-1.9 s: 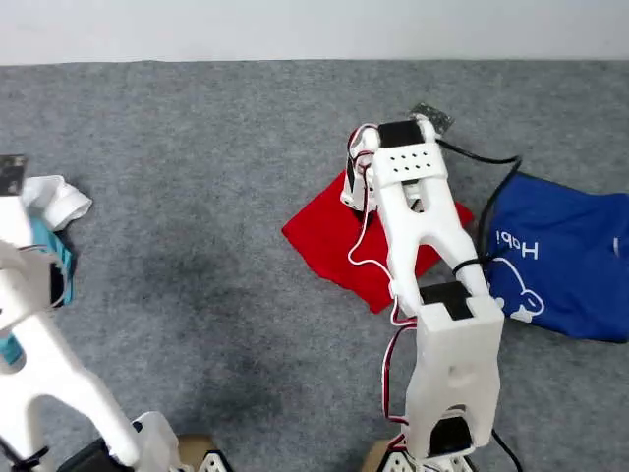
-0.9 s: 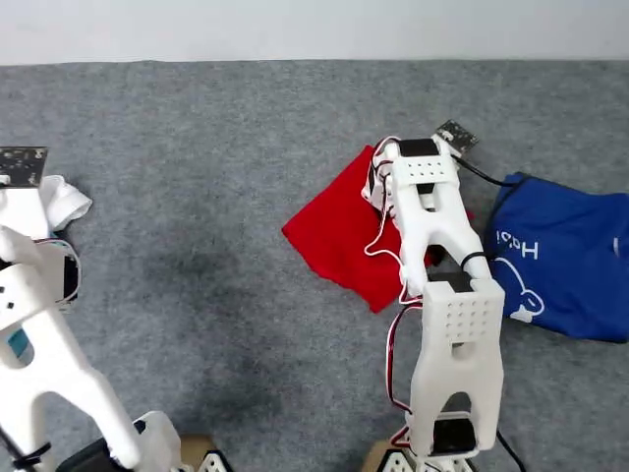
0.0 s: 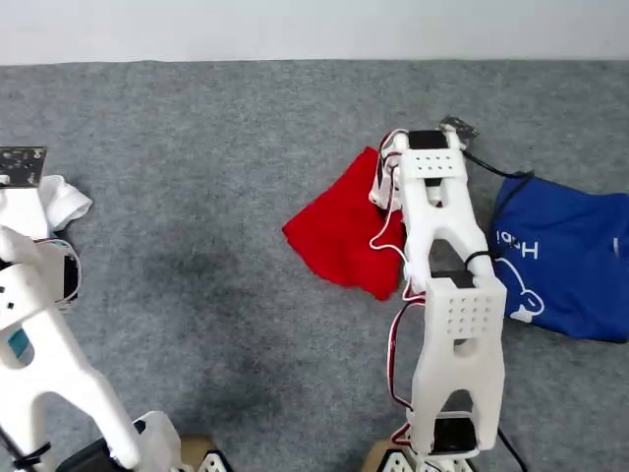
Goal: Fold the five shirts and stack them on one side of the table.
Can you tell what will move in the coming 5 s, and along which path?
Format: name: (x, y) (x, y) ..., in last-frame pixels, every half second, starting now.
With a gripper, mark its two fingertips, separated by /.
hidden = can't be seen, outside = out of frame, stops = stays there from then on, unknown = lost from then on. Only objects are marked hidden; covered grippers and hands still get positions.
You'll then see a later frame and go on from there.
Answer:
red shirt: (371, 222) (425, 234) (501, 218) (523, 226) (545, 234) (563, 242) (567, 249) (568, 250) stops
left gripper: (34, 246)/(57, 246) (34, 246)/(57, 246) (34, 246)/(57, 246) (35, 247)/(58, 247) (37, 249)/(58, 249) (38, 251)/(59, 251) (39, 255)/(61, 255) (39, 256)/(61, 256) stops
right gripper: (425, 212)/(417, 205) (450, 195)/(440, 192) (516, 169)/(506, 167) (546, 177)/(536, 175) (576, 185)/(566, 183) (601, 195)/(591, 192) (608, 213)/(598, 208) (611, 215)/(590, 206) (588, 249)/(566, 238) (561, 266)/(544, 255) (588, 286)/(572, 276)

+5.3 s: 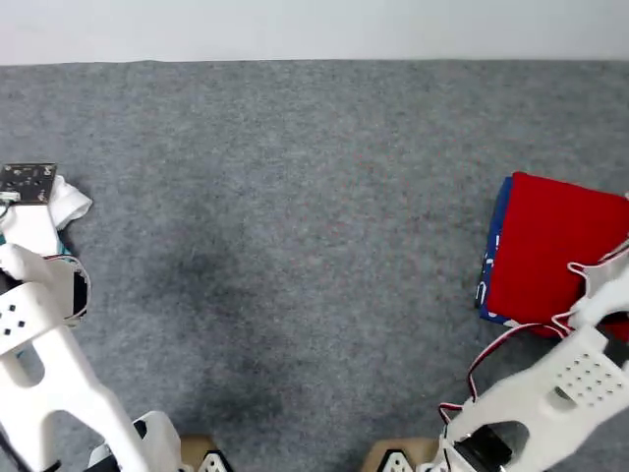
teal shirt: (25, 280) (25, 280) (25, 280) (25, 280) (25, 280) (25, 280) (25, 280) (22, 280) (41, 267) (86, 234) (67, 162)
white shirt: (30, 208) (30, 208) (30, 208) (30, 208) (30, 208) (30, 208) (30, 208) (29, 207) (49, 202) (110, 206) (110, 218)
left gripper: (42, 260)/(64, 260) (42, 260)/(64, 260) (42, 259)/(63, 259) (41, 258)/(63, 260) (17, 256)/(49, 274) (1, 250)/(46, 284) (14, 240)/(61, 279) (26, 229)/(50, 249) (86, 206)/(94, 212) (123, 157)/(133, 161) (30, 25)/(41, 28)
right gripper: (611, 300)/(596, 290) (623, 267)/(612, 257) (627, 235)/(620, 225) (607, 216)/(595, 208) (571, 238)/(555, 232) (552, 260)/(538, 255) (550, 264)/(536, 259) (553, 256)/(539, 252) (555, 251)/(541, 247) stops

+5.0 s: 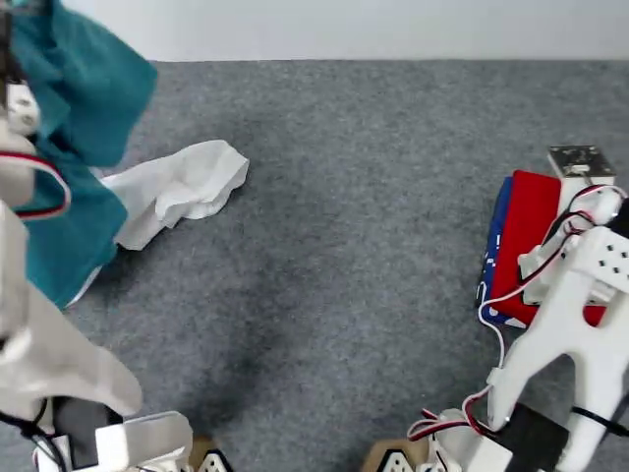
teal shirt: (67, 162) (177, 193) (259, 225) (233, 255) (218, 274) (208, 285) (208, 285) (208, 285) (208, 285) (213, 280) (226, 268)
left gripper: (30, 25)/(41, 28) (147, 90)/(158, 94) (228, 156)/(238, 161) (176, 213)/(188, 220) (172, 233)/(195, 245) (236, 251)/(270, 280) (300, 241)/(326, 285) (308, 245)/(329, 279) (316, 248)/(332, 273) (307, 228)/(320, 245) (273, 173)/(285, 184)
right gripper: (555, 251)/(541, 247) (555, 251)/(541, 247) (552, 250)/(537, 246) (536, 245)/(521, 243) (524, 242)/(509, 241) (517, 240)/(502, 239) (521, 242)/(506, 241) (527, 243)/(512, 242) (532, 244)/(517, 242) (532, 244)/(517, 242) (522, 242)/(508, 240)

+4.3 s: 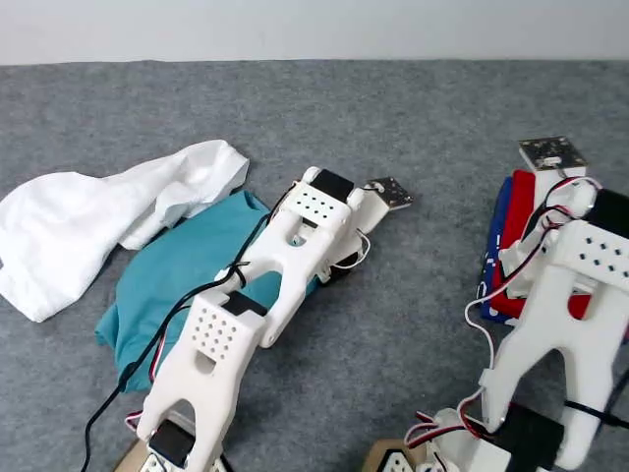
teal shirt: (208, 285) (221, 273) (233, 260) (214, 264) (177, 246) (140, 280) (127, 305) (123, 317) stops
left gripper: (320, 251)/(334, 269) (286, 195)/(299, 208) (252, 139)/(264, 147) (132, 163)/(142, 169) (32, 112)/(44, 114) (23, 133)/(34, 136) (11, 218)/(20, 221) (0, 279)/(7, 281) (0, 285)/(6, 287) stops
right gripper: (536, 245)/(521, 243) (526, 243)/(511, 241) (517, 240)/(502, 239) (451, 237)/(438, 241) (428, 239)/(416, 246) (423, 240)/(412, 247) (348, 265)/(336, 277) (266, 295)/(254, 315) (210, 319)/(201, 346) (205, 318)/(196, 346) (200, 319)/(193, 347)

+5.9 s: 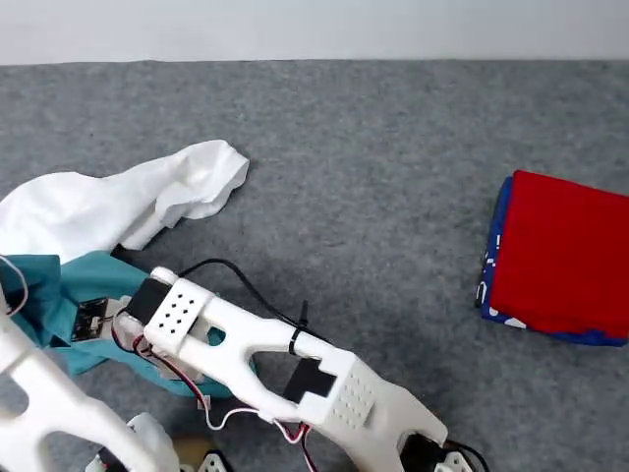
teal shirt: (123, 317) (126, 315) (143, 285) (187, 221) (236, 197) (254, 270) (266, 289) (270, 295) stops
left gripper: (0, 285)/(6, 287) (2, 279)/(10, 281) (10, 226)/(20, 228) (54, 149)/(64, 151) (71, 120)/(81, 123) (126, 232)/(136, 236) (123, 254)/(132, 258) (111, 255)/(121, 259) stops
right gripper: (195, 342)/(192, 352) (200, 315)/(197, 324) (230, 218)/(224, 228) (330, 149)/(322, 157) (415, 126)/(407, 134) (374, 241)/(367, 249) (350, 303)/(342, 314) (347, 283)/(331, 304) (356, 304)/(339, 336) (356, 313)/(339, 346) (352, 320)/(338, 354)

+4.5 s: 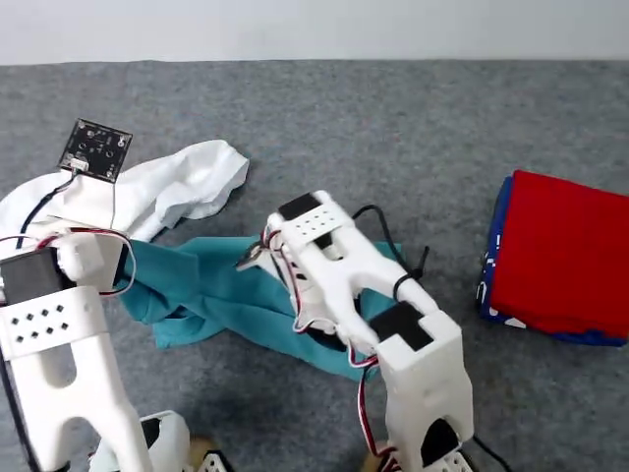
teal shirt: (270, 297) (270, 297) (270, 297) (270, 293) (270, 292) (270, 292) (270, 292) (261, 277) (246, 249) (241, 206) (236, 172)
left gripper: (114, 257)/(124, 261) (114, 257)/(124, 261) (114, 257)/(124, 261) (115, 256)/(125, 260) (117, 257)/(127, 261) (118, 259)/(128, 263) (118, 259)/(128, 263) (103, 236)/(113, 240) (75, 194)/(85, 197) (33, 133)/(41, 137) (0, 84)/(6, 88)
right gripper: (356, 313)/(339, 346) (352, 320)/(338, 354) (342, 324)/(334, 338) (349, 289)/(341, 300) (351, 281)/(340, 296) (352, 290)/(339, 312) (348, 300)/(338, 317) (360, 269)/(352, 279) (397, 208)/(389, 216) (474, 139)/(465, 146) (536, 84)/(526, 90)

